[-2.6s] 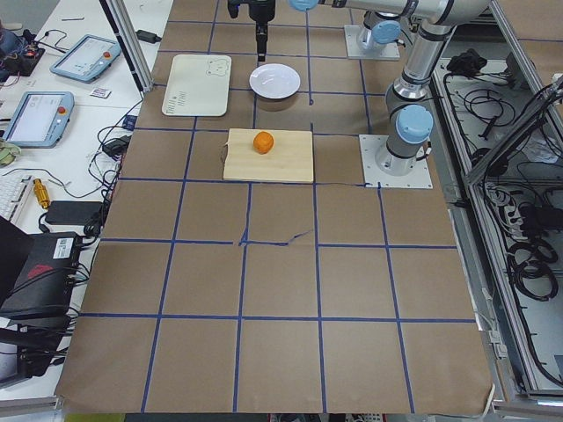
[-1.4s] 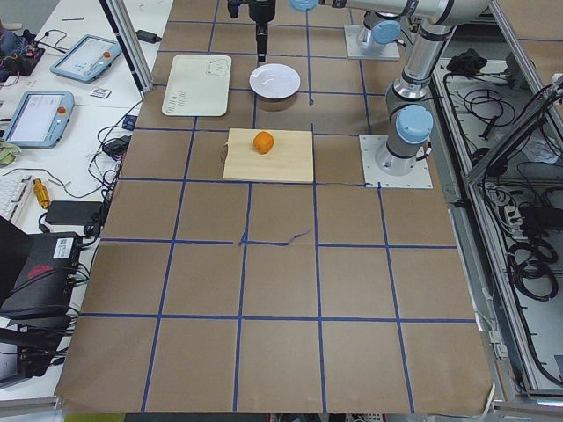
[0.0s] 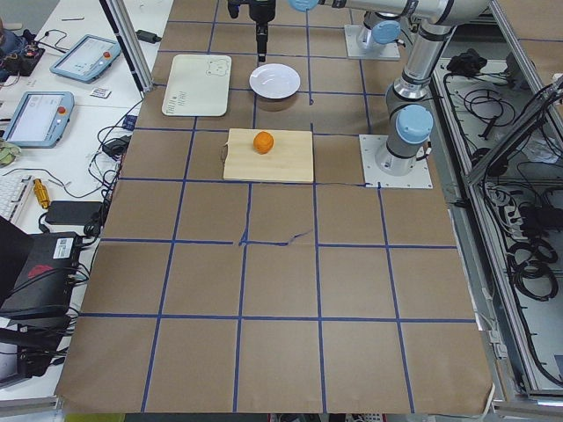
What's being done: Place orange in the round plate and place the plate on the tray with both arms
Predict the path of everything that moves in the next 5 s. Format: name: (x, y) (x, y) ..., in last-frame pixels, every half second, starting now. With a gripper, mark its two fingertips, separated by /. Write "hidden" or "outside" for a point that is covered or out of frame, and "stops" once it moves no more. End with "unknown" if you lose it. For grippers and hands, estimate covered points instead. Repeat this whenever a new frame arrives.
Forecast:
orange: (263, 142) (263, 142) (263, 142) (263, 142) (263, 142) (263, 142) (263, 142) (262, 131) (264, 105) (270, 88) (276, 79)
right gripper: (261, 62)/(262, 55) (261, 65)/(262, 57) (264, 82)/(265, 74) (269, 111)/(269, 102) (267, 135)/(269, 126) (260, 142)/(267, 132) (254, 149)/(264, 138) (255, 139)/(264, 127) (258, 114)/(265, 101) (267, 96)/(270, 84) (273, 84)/(273, 73)

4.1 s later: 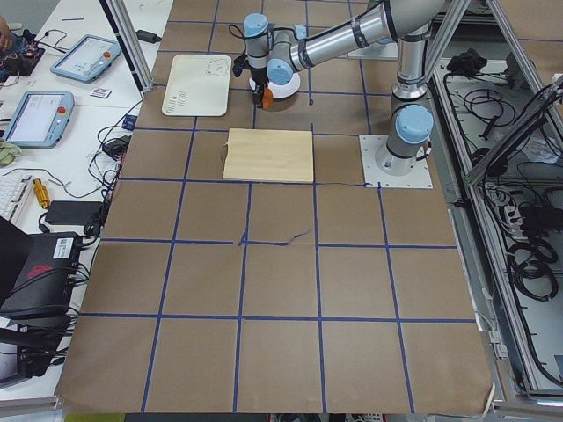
orange: (264, 98) (272, 84) (276, 79) (276, 81) (276, 81) (276, 81) (276, 81) (276, 81) (276, 81) (270, 81) (256, 82)
right gripper: (259, 106)/(265, 94) (270, 92)/(272, 81) (271, 82)/(271, 71) (266, 73)/(267, 64) (266, 62)/(267, 54) (266, 50)/(267, 43) (263, 56)/(264, 49) stops
left gripper: outside outside outside outside outside (271, 57)/(271, 49) (271, 68)/(272, 60) (273, 71)/(273, 64) (276, 70)/(276, 65) (275, 70)/(275, 66) (269, 71)/(269, 68)

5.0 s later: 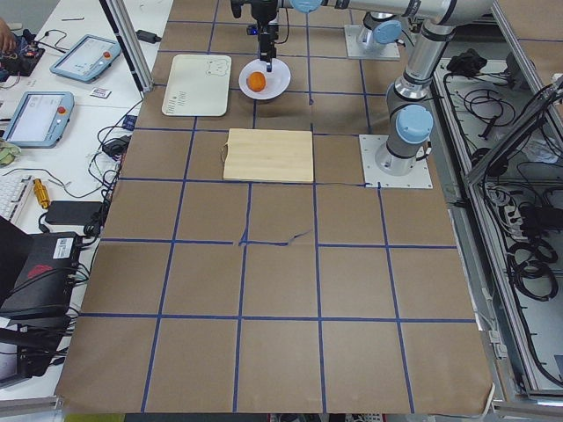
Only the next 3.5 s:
orange: (256, 82) (233, 77) (211, 72) (199, 70) (201, 74) (204, 79) stops
white round plate: (265, 78) (243, 74) (220, 70) (207, 69) (205, 73) (203, 77) stops
left gripper: (269, 71)/(269, 68) (248, 68)/(248, 64) (227, 64)/(227, 61) (213, 56)/(214, 52) (210, 42)/(211, 37) (207, 28)/(209, 22) outside outside

